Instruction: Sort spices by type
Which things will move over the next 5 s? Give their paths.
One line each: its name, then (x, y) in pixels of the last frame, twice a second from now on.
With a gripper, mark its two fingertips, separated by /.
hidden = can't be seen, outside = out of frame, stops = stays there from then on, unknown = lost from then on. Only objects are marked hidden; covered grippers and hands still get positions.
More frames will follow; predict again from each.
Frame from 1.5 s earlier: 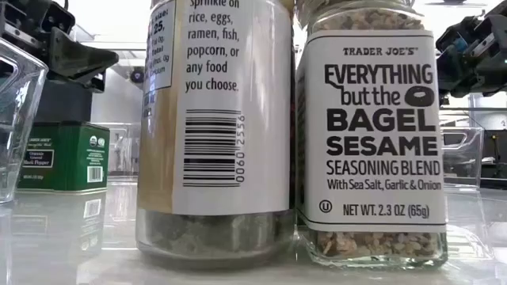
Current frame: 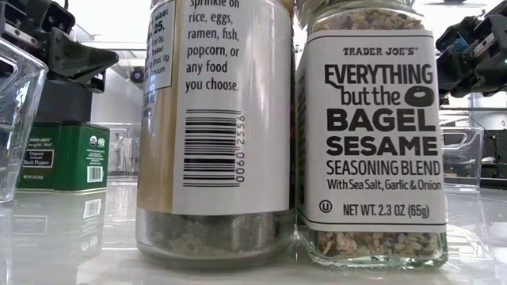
robot's left gripper: (117, 41)/(117, 41) (117, 41)/(117, 41) (117, 41)/(117, 41) (117, 41)/(117, 41) (117, 41)/(117, 41) outside outside outside (80, 86)/(59, 71) (58, 117)/(24, 110) (52, 135)/(24, 134)

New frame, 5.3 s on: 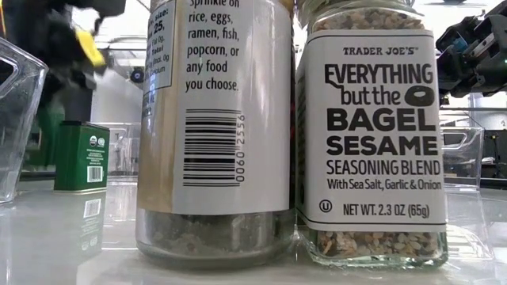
green black pepper tin: (42, 136) (118, 50) (130, 86) (134, 136) (133, 150) (131, 157) (129, 160) (129, 160) (129, 160) (127, 160) (124, 160)
robot's left gripper: (30, 105)/(16, 102) (124, 12)/(126, 8) (126, 84)/(134, 83) (128, 123)/(136, 123) (122, 144)/(132, 145) (122, 142)/(133, 142) (123, 122)/(140, 122) (142, 128)/(143, 128) (140, 135)/(140, 135) (133, 141)/(133, 141) (142, 137)/(142, 137)

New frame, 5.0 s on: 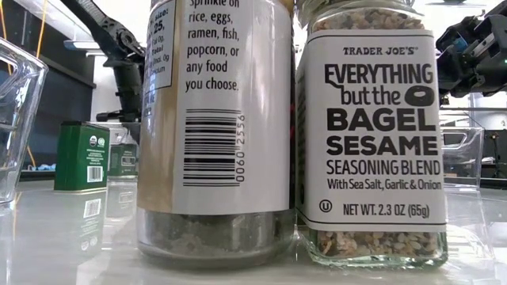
green black pepper tin: (82, 157) (82, 157) (82, 157) (82, 157) (82, 157) (82, 157) (82, 157) (82, 157) (82, 157) (104, 148) (127, 140)
robot's left gripper: (142, 137)/(142, 137) (138, 138)/(138, 138) (145, 129)/(145, 129) (146, 63)/(146, 63) (90, 20)/(91, 10) (86, 61)/(110, 33) (77, 103)/(114, 97) (66, 119)/(105, 118) (68, 132)/(96, 135) (138, 59)/(147, 53) (149, 85)/(156, 84)

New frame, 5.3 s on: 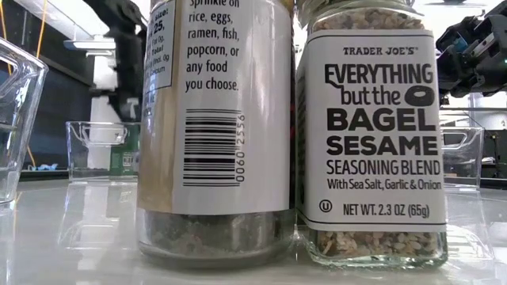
green black pepper tin: (140, 135) (139, 154) (138, 157) stops
robot's left gripper: (131, 124)/(139, 124) (132, 137)/(141, 138) (130, 137)/(143, 138) (135, 127)/(149, 127) (155, 131)/(158, 131) (149, 140)/(149, 140) (145, 140)/(145, 140) (173, 118)/(173, 118) outside outside outside
robot's right gripper: (395, 80)/(395, 80) (395, 80)/(395, 80) (395, 80)/(395, 80) (395, 80)/(395, 80) (395, 80)/(395, 80) (395, 80)/(395, 80) (395, 80)/(395, 80) (395, 80)/(395, 80) (395, 80)/(395, 80) (391, 29)/(391, 29) (297, 98)/(297, 98)

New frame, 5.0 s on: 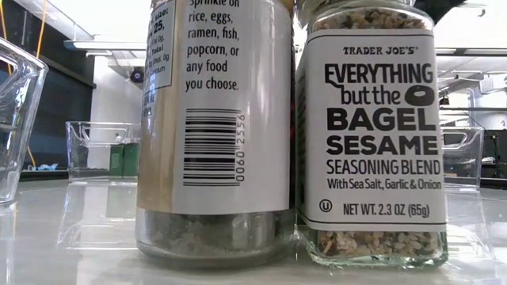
robot's left gripper: outside outside outside outside outside outside (240, 51)/(235, 45) (265, 105)/(249, 105) (263, 127)/(242, 130) (261, 144)/(243, 147) (238, 98)/(234, 95)
robot's right gripper: (297, 98)/(297, 98) (282, 138)/(282, 138) (287, 146)/(287, 146) (286, 148)/(286, 148) (269, 143)/(269, 143) (252, 100)/(252, 100) (310, 42)/(310, 42) (327, 48)/(327, 48) stops

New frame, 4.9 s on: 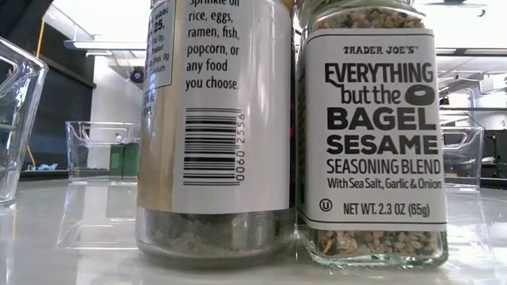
robot's left gripper: (248, 116)/(242, 116) (186, 58)/(189, 56) (142, 113)/(149, 112) (144, 135)/(152, 135) (142, 132)/(155, 132) (155, 116)/(156, 116) (140, 134)/(140, 134) (146, 136)/(146, 136) (149, 134)/(149, 134) (196, 74)/(196, 74) (228, 24)/(228, 24)
robot's right gripper: (326, 49)/(326, 49) (323, 55)/(323, 55) (324, 57)/(324, 57) (320, 54)/(320, 54) (320, 54)/(320, 54) (320, 53)/(320, 53) (319, 52)/(319, 52) (318, 52)/(318, 52) (318, 52)/(318, 52) (328, 28)/(328, 28) outside

